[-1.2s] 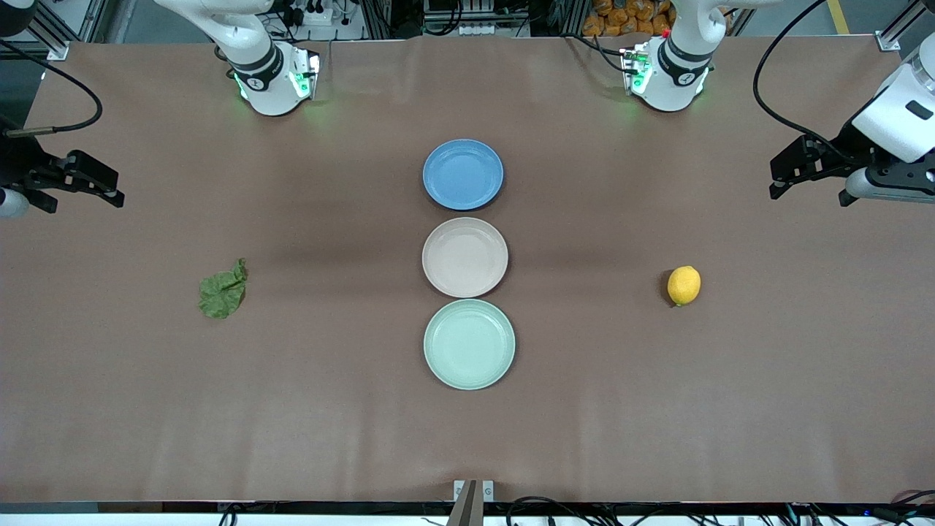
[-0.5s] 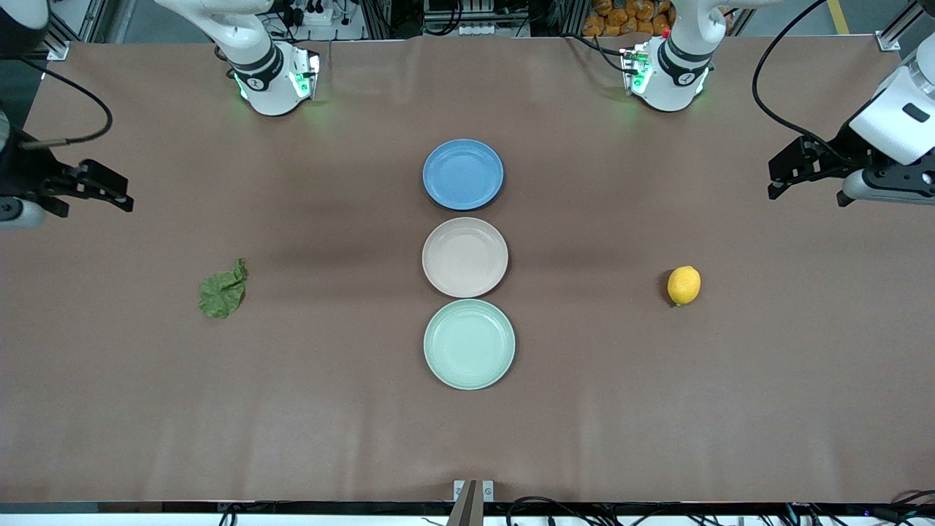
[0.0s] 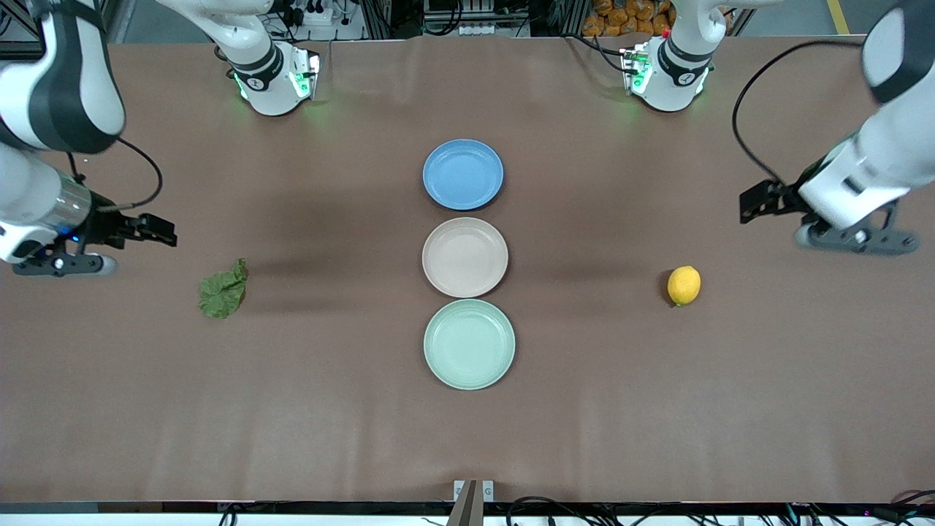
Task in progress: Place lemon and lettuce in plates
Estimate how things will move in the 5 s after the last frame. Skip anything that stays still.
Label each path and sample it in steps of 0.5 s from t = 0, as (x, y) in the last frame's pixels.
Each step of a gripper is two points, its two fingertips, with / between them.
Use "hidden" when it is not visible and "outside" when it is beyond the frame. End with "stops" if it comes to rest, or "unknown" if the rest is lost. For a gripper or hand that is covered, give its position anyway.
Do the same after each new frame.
yellow lemon: (684, 285) (684, 285) (684, 285) (684, 285) (683, 286) (682, 290) (659, 292) (602, 284) (554, 270) (513, 244) (490, 242)
green lettuce leaf: (222, 292) (222, 292) (222, 292) (222, 293) (223, 294) (224, 294) (238, 298) (271, 305) (345, 314) (414, 327) (455, 324)
robot's left gripper: (745, 219)/(801, 224) (704, 262)/(751, 266) (678, 267)/(720, 273) (666, 273)/(706, 279) (663, 275)/(700, 281) (669, 280)/(697, 285) (654, 292)/(682, 295) (588, 280)/(616, 279) (537, 264)/(565, 260) (493, 237)/(521, 234) (472, 234)/(498, 230)
robot's right gripper: (125, 243)/(173, 241) (164, 272)/(206, 271) (189, 285)/(226, 285) (197, 292)/(233, 292) (200, 297)/(231, 297) (218, 300)/(223, 300) (222, 304)/(223, 304) (261, 312)/(262, 312) (338, 320)/(339, 320) (406, 333)/(407, 334) (444, 329)/(445, 330)

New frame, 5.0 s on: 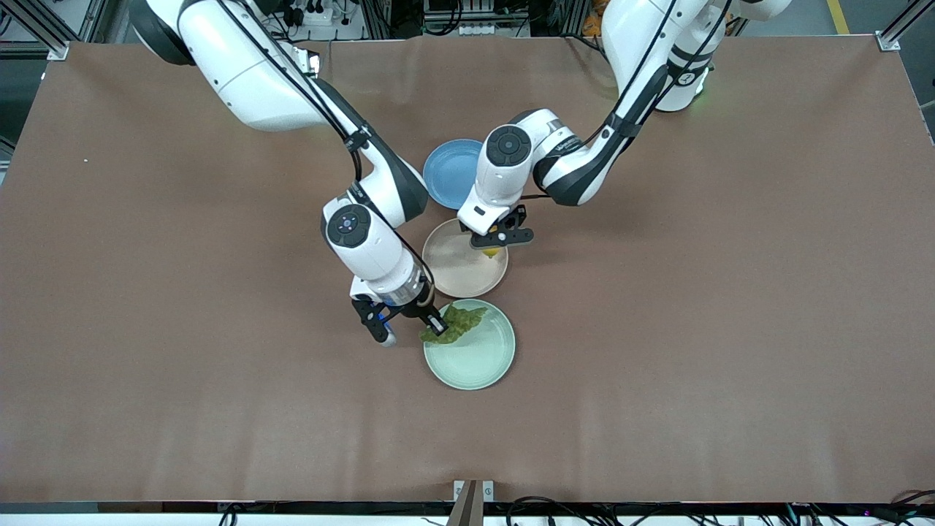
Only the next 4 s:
robot's left gripper: (473, 233)/(500, 230) (465, 241)/(503, 235) (520, 277)/(558, 266) (589, 298)/(630, 289) (645, 301)/(690, 295) (681, 278)/(730, 277) (712, 251)/(765, 249) (751, 207)/(812, 207) (759, 172)/(823, 174)
robot's right gripper: (443, 329)/(443, 330) (445, 329)/(448, 333) (429, 326)/(448, 351) (371, 314)/(398, 344) (294, 272)/(336, 295) (181, 237)/(230, 253) (102, 215)/(155, 222) (44, 194)/(100, 197) (36, 186)/(95, 188)

